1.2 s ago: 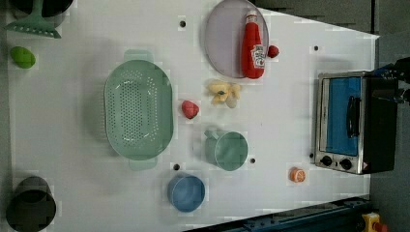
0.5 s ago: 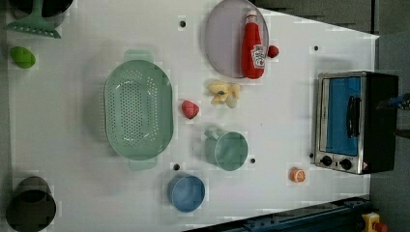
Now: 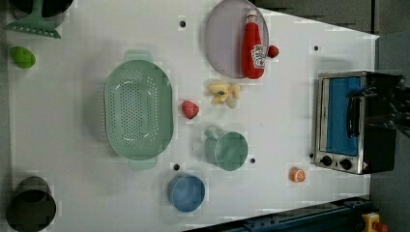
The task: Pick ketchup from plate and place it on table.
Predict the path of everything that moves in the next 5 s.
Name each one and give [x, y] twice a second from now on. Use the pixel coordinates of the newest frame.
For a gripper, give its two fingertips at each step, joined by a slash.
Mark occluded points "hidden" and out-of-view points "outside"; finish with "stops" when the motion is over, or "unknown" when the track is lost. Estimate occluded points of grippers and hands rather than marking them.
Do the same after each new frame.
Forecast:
red ketchup bottle: [253, 47] [253, 47] [253, 47] [253, 47] [253, 47] [253, 47] [253, 47] [276, 49] [312, 54] [359, 74] [307, 106]
black robot gripper: [347, 95]/[365, 120] [307, 82]/[328, 100] [285, 75]/[306, 86] [268, 66]/[289, 73] [256, 54]/[276, 60] [245, 49]/[264, 54] [240, 53]/[259, 57] [261, 54]/[280, 59] [295, 59]/[316, 64] [339, 76]/[363, 82] [291, 108]/[309, 114]

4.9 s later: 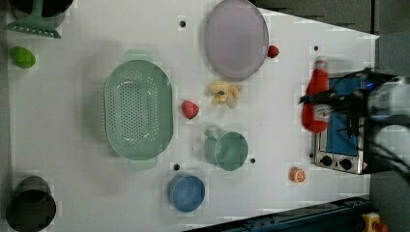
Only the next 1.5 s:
red ketchup bottle: [316, 99] [277, 128] [273, 117] [270, 115]
black robot gripper: [300, 100]/[318, 106] [263, 131]/[281, 135] [265, 115]/[284, 120] [300, 89]/[320, 102]

